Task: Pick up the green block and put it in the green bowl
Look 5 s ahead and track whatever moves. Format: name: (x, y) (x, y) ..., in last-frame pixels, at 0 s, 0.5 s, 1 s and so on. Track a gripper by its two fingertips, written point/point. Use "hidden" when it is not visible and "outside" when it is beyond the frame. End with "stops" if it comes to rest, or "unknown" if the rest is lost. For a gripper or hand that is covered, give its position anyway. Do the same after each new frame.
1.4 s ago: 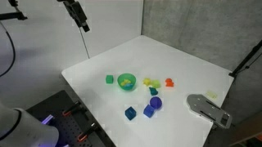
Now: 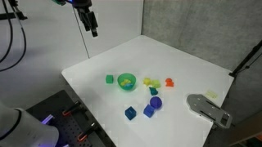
green block: (110, 79) (110, 79) (110, 79) (110, 79) (110, 79) (110, 79) (110, 79) (110, 77) (110, 76) (112, 71) (120, 65)
gripper: (95, 37)/(89, 32) (101, 51)/(95, 44) (104, 63)/(100, 55) (105, 74)/(103, 67) (107, 81)/(105, 74) (109, 80)/(108, 73) (110, 79)/(109, 73) (110, 81)/(110, 74) (109, 81)/(110, 77) (111, 73)/(111, 69) (120, 67)/(120, 63)

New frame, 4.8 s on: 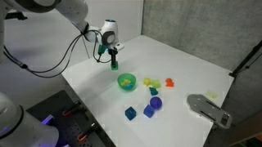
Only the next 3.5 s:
green block: (115, 66) (127, 67) (128, 76) (128, 79) stops
gripper: (114, 68)/(114, 64) (127, 68)/(127, 65) (131, 71)/(131, 66) (130, 65)/(129, 59) (130, 54)/(125, 49) (130, 46)/(122, 40) (124, 32)/(115, 27) (117, 15)/(107, 10)

